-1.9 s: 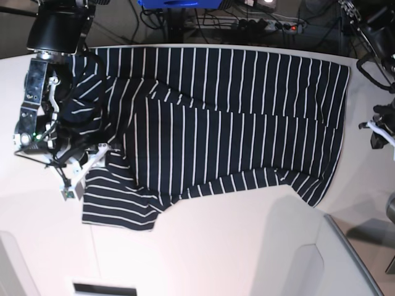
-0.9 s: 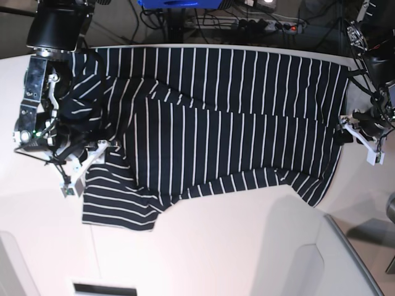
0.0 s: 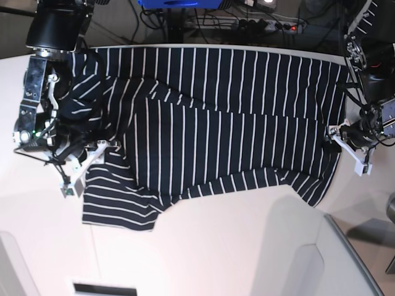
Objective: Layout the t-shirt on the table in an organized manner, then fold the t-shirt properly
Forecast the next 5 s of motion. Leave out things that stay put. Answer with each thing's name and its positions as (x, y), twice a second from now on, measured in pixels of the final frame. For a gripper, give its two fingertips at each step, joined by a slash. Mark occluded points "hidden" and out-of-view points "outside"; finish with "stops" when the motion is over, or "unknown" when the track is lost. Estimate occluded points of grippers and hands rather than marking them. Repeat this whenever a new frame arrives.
robot's left gripper: (346, 148)/(326, 149) (352, 148)/(332, 149) (349, 145)/(328, 146) (347, 144)/(327, 146) (343, 142)/(331, 143) (336, 141)/(336, 141) (339, 140)/(338, 140) (347, 138)/(347, 138) (352, 148)/(351, 148) (351, 145)/(348, 145) (391, 140)/(364, 148)

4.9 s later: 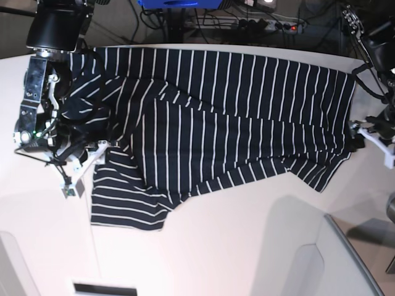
robot's left gripper: (377, 144)/(348, 147) outside/(384, 140) outside outside outside outside/(386, 142) outside/(383, 141) outside/(382, 136) outside/(375, 137) outside/(366, 143) outside/(365, 143)
robot's right gripper: (111, 161)/(92, 162) (111, 163)/(92, 163) (108, 167)/(89, 168) (106, 173)/(86, 174) (105, 177)/(86, 177) (105, 176)/(86, 177) (105, 178)/(84, 179) stops

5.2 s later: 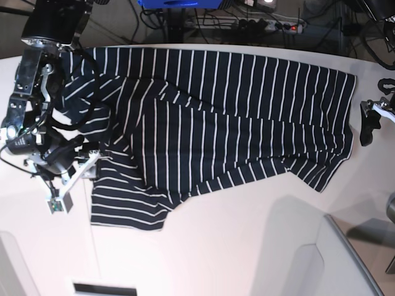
robot's left gripper: outside/(364, 142) outside/(364, 142) outside/(364, 142) (389, 148)/(356, 144) (380, 136)/(347, 131) outside/(366, 122) outside/(370, 123) stops
robot's right gripper: (102, 180)/(82, 181) (103, 181)/(82, 182) (103, 187)/(82, 187) (102, 188)/(82, 189) (98, 191)/(82, 187) (108, 186)/(92, 180) stops

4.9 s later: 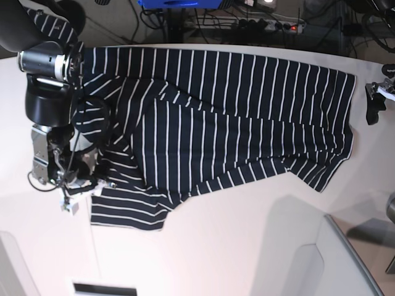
robot's left gripper: outside/(370, 121) outside/(370, 121) outside/(370, 121) outside/(366, 128) outside/(366, 127) outside/(366, 129) outside/(380, 120) outside/(375, 136) outside/(370, 133) (368, 181)/(342, 184) (349, 174)/(322, 179)
robot's right gripper: (106, 186)/(91, 180) (106, 186)/(91, 180) (93, 206)/(76, 200) (99, 202)/(81, 197) (103, 203)/(86, 198) (134, 195)/(114, 195) (253, 151)/(243, 159) (231, 145)/(230, 145) (230, 146)/(230, 146) (217, 146)/(216, 146) (200, 152)/(199, 152)

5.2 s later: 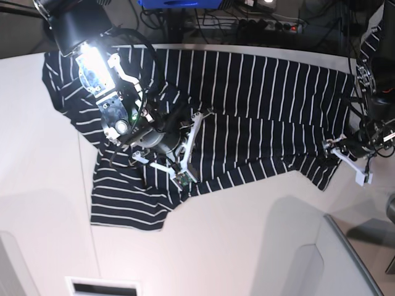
navy white-striped t-shirt: (201, 125) (201, 125) (201, 122) (200, 118) (200, 115) (197, 113) (192, 109) stops
robot's left gripper: (347, 161)/(321, 166) (336, 159)/(309, 165) (319, 155)/(317, 155) (315, 141)/(314, 141) (333, 152)/(332, 152) (319, 126)/(317, 125) (309, 104)/(307, 103) (315, 112)/(303, 103) (316, 122)/(302, 112) (349, 162)/(336, 154) (335, 151)/(323, 146)

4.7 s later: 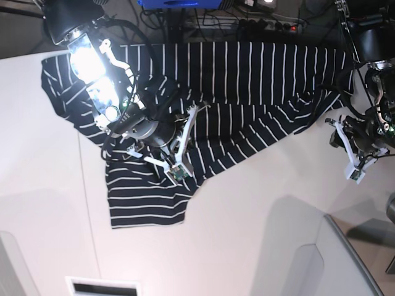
navy white-striped t-shirt: (192, 109) (192, 109) (192, 109) (192, 109) (192, 109) (192, 109) (192, 109) (192, 109) (199, 111) (204, 113) (203, 112)
robot's left gripper: (345, 149)/(332, 143) (333, 149)/(321, 144) (307, 143)/(295, 138) (306, 135)/(295, 129) (315, 129)/(304, 123) (310, 123)/(299, 118) (306, 123)/(295, 118) (300, 118)/(300, 118) (316, 144)/(315, 144) (329, 153)/(328, 152) (330, 151)/(329, 151)
robot's right gripper: (197, 147)/(197, 147) (197, 147)/(197, 147) (198, 148)/(197, 148) (198, 148)/(197, 148) (198, 147)/(197, 148) (198, 147)/(197, 147) (198, 147)/(197, 147) (198, 147)/(197, 147) (165, 172)/(164, 172) (119, 191)/(102, 189) (128, 181)/(111, 178)

